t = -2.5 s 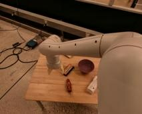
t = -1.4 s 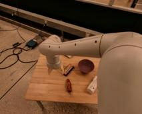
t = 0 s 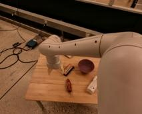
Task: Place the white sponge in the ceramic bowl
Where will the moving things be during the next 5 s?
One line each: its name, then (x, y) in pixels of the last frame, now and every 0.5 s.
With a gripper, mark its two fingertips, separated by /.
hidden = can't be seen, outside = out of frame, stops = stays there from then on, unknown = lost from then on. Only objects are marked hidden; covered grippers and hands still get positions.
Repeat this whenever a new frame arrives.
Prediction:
robot's right gripper: (50, 75)/(64, 74) (50, 75)/(64, 74) (50, 75)/(64, 74) (58, 72)/(71, 69) (64, 67)/(75, 62) (69, 64)/(78, 58) (69, 61)/(78, 56) (68, 59)/(76, 54) (67, 59)/(74, 54) stops

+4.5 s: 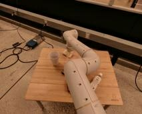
white sponge: (68, 54) (68, 54) (68, 54) (68, 54) (68, 53) (69, 51) (71, 49) (72, 48) (72, 48) (75, 54) (78, 56)
robot's right gripper: (67, 58)/(74, 53) (67, 58)/(74, 53) (68, 60)/(74, 55) (70, 58)/(72, 57) (71, 56)/(72, 56) (72, 55)/(73, 55) (75, 53)/(76, 53) (76, 52)/(77, 52) (75, 54)/(76, 53) (78, 60)/(79, 60) (82, 62)/(83, 62)

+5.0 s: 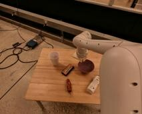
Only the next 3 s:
white sponge: (78, 56) (81, 59) (84, 62) (85, 63) (85, 64) (85, 65) (85, 66)
robot's right gripper: (82, 62)/(83, 62) (84, 65)/(85, 65) (87, 68)/(88, 68) (86, 70)/(90, 69) (82, 70)/(95, 68) (82, 70)/(95, 68) (81, 68)/(95, 66)

